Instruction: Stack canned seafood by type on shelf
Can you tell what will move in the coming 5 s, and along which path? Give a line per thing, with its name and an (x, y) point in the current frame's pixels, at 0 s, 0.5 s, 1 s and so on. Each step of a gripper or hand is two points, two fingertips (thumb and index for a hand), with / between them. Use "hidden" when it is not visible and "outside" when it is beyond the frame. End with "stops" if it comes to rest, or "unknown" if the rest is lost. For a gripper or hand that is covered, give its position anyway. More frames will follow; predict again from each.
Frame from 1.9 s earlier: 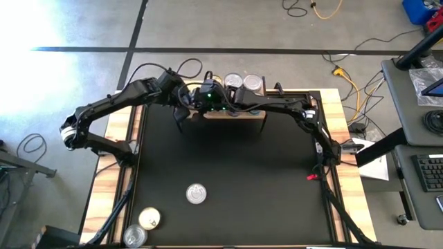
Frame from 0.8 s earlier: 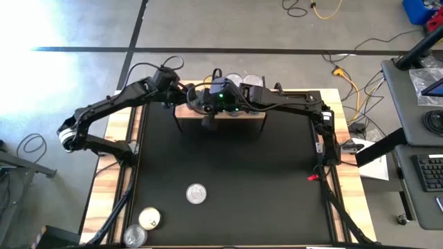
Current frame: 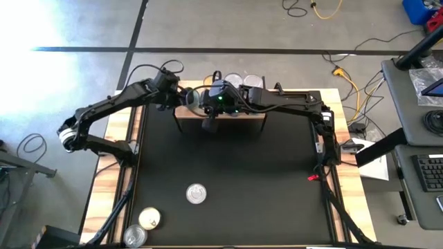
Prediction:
gold-lidded can with pale label: (195, 99) (194, 99) (194, 100) (192, 101) (188, 102) (186, 102) (189, 104) (191, 106) stops
left gripper: (187, 106)/(192, 89) (187, 106)/(192, 89) (186, 107)/(191, 90) (185, 108)/(190, 91) (183, 112)/(189, 93) (182, 114)/(185, 96) (183, 119)/(184, 102) (181, 123)/(182, 107) (177, 126)/(178, 111) (181, 123)/(181, 110) (192, 117)/(192, 104)
right gripper: (195, 109)/(197, 92) (194, 109)/(196, 93) (194, 109)/(196, 93) (194, 109)/(196, 94) (197, 110)/(199, 97) (199, 111)/(201, 98) (198, 114)/(201, 100) (199, 116)/(201, 102) (199, 118)/(202, 102) (203, 119)/(205, 104) (214, 124)/(217, 111)

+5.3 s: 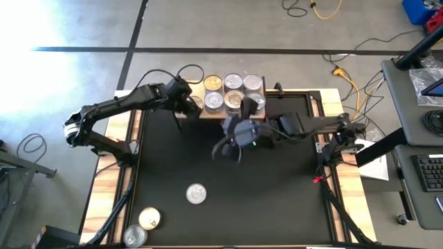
gold-lidded can with pale label: (194, 105) (193, 100) (192, 95) (191, 91) stops
gold pull-tab can: (150, 218) (150, 218) (150, 218) (150, 218) (150, 218) (150, 218) (150, 218) (150, 218) (150, 218) (157, 218) (183, 207)
left gripper: (196, 115)/(197, 102) (195, 109)/(198, 97) (193, 102)/(198, 91) (193, 97)/(198, 87) (193, 97)/(199, 87) (182, 113)/(187, 102) (163, 155)/(168, 144) (155, 194)/(164, 184) (155, 220)/(167, 208) (159, 228)/(172, 214) (180, 218)/(191, 201)
right gripper: (223, 128)/(226, 117) (225, 138)/(226, 127) (227, 148)/(225, 137) (228, 156)/(224, 145) (226, 156)/(222, 145) (215, 157)/(211, 147) (198, 162)/(194, 153) (200, 184)/(197, 174) (215, 217)/(212, 202) (224, 240)/(222, 224) (228, 244)/(226, 228)

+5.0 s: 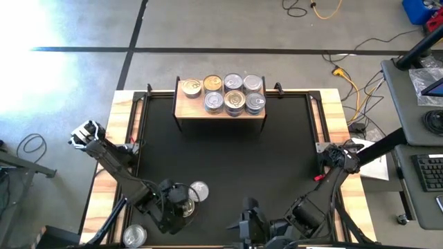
gold pull-tab can: (183, 207) (184, 206) (192, 208) (221, 214) (221, 214) (216, 214) (214, 214) (213, 215) (210, 219) stops
left gripper: (180, 218)/(191, 201) (174, 214)/(183, 197) (181, 218)/(191, 200) (199, 228)/(205, 212) (193, 234)/(201, 219) (191, 237)/(198, 222) (191, 239)/(197, 224) (194, 239)/(199, 223) (198, 237)/(201, 219) (205, 235)/(205, 215) (210, 232)/(205, 212)
right gripper: (228, 244)/(226, 228) (232, 241)/(231, 227) (235, 245)/(234, 231) (240, 240)/(240, 226) (231, 229)/(234, 212) (227, 229)/(229, 213) (222, 228)/(224, 211) (218, 226)/(220, 209) (213, 228)/(215, 208) stops

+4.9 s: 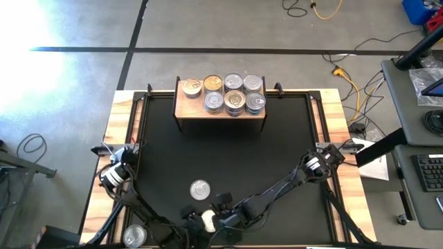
gold pull-tab can: (210, 221) (209, 219) (208, 219) (207, 219) (208, 219) (209, 218) (211, 217) (200, 190) (189, 162) (177, 135) (178, 111)
left gripper: (210, 232)/(205, 212) (210, 231)/(204, 211) (204, 234)/(199, 214) (208, 231)/(201, 211) (210, 230)/(203, 210) (211, 229)/(204, 209) (213, 228)/(206, 208) (200, 201)/(194, 181) (187, 174)/(182, 153) (174, 147)/(170, 126) (176, 123)/(173, 102)
right gripper: (213, 229)/(213, 209) (213, 229)/(214, 209) (211, 228)/(212, 208) (211, 228)/(211, 207) (211, 228)/(212, 207) (212, 227)/(213, 207) (214, 226)/(214, 205) (210, 205)/(210, 187) (207, 184)/(206, 168) (204, 163)/(203, 149) (198, 130)/(198, 115)

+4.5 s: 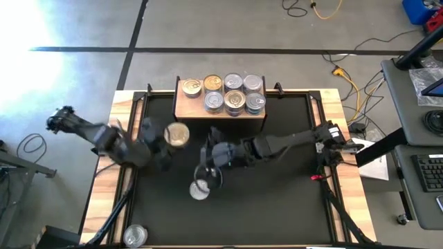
gold pull-tab can: (177, 135) (178, 111) (179, 88) (185, 77) (190, 84) stops
left gripper: (174, 147)/(170, 126) (176, 123)/(173, 102) (178, 98)/(175, 79) (183, 88)/(183, 69) (186, 93)/(192, 75) (186, 92)/(192, 75) (185, 92)/(191, 75) (182, 91)/(188, 74) (179, 89)/(184, 72) (176, 87)/(180, 71) (173, 88)/(177, 73)
right gripper: (204, 163)/(203, 149) (198, 130)/(198, 115) (193, 96)/(193, 81) (195, 81)/(195, 65) (190, 85)/(191, 69) (192, 87)/(192, 72) (192, 87)/(193, 72) (192, 87)/(192, 72) (195, 87)/(196, 72) (198, 86)/(199, 72) (199, 86)/(201, 73)
human hand: outside outside outside outside (208, 247)/(213, 237) (208, 246)/(213, 235) (209, 246)/(214, 234) (209, 245)/(214, 233) (214, 244)/(220, 232) (218, 242)/(225, 230) (221, 241)/(228, 229)

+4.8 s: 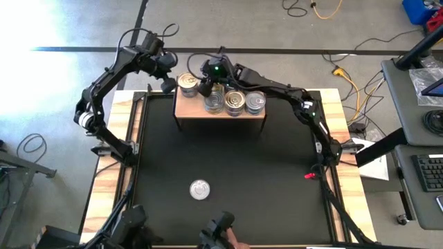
left gripper: (174, 86)/(177, 70) (172, 92)/(176, 77) (170, 98)/(174, 85) (169, 104)/(173, 93) (163, 134)/(165, 117) (163, 173)/(164, 153) (171, 198)/(172, 179) (178, 212)/(181, 192) (195, 214)/(182, 196) (195, 207)/(181, 191) (196, 206)/(182, 189)
right gripper: (199, 86)/(201, 72) (200, 87)/(201, 74) (200, 89)/(201, 76) (200, 91)/(201, 78) (204, 110)/(207, 98) (213, 146)/(214, 130) (219, 175)/(221, 156) (218, 192)/(222, 172) (215, 190)/(217, 169) (208, 187)/(207, 167) (205, 191)/(202, 172)

